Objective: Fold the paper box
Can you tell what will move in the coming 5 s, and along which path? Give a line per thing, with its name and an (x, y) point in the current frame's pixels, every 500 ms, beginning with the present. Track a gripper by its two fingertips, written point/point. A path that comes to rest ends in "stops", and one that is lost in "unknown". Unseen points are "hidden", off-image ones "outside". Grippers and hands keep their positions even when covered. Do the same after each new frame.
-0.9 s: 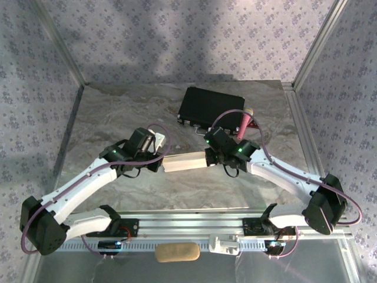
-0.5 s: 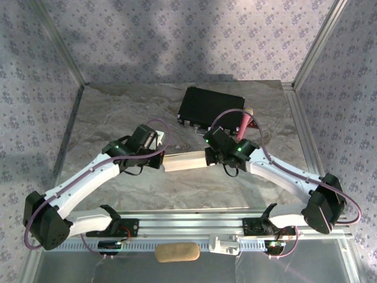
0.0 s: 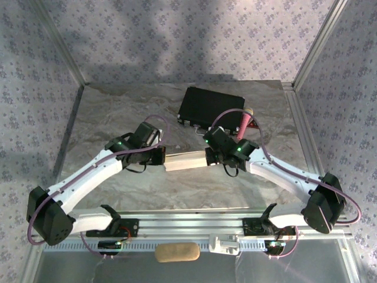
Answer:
robot's left gripper: (163, 158)/(163, 158) (165, 157)/(165, 157) (165, 155)/(165, 155) (165, 151)/(165, 151) (165, 149)/(165, 149) (165, 149)/(166, 149) (166, 149)/(166, 149) (162, 153)/(167, 153) (156, 155)/(166, 150) (160, 155)/(168, 150) (166, 151)/(167, 150)
robot's right gripper: (212, 154)/(212, 154) (213, 153)/(214, 153) (214, 153)/(214, 153) (213, 150)/(213, 149) (210, 150)/(217, 149) (214, 144)/(223, 155) (213, 143)/(215, 155) (213, 146)/(213, 151) stops

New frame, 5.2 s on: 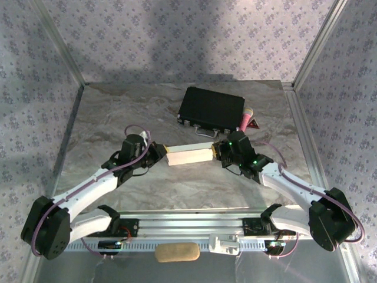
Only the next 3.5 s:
white paper box: (190, 154) (191, 154) (195, 163) (196, 167) stops
robot's left gripper: (166, 151)/(167, 150) (168, 151)/(168, 151) (169, 175)/(173, 174) (142, 148)/(158, 140) (103, 158)/(124, 152) (100, 146)/(121, 143) (105, 143)/(125, 140) (107, 137)/(126, 135)
robot's right gripper: (213, 147)/(213, 149) (214, 147)/(214, 149) (221, 165)/(228, 173) (242, 146)/(264, 155) (261, 153)/(283, 159) (254, 139)/(274, 141) (253, 133)/(273, 134) (253, 134)/(273, 135)

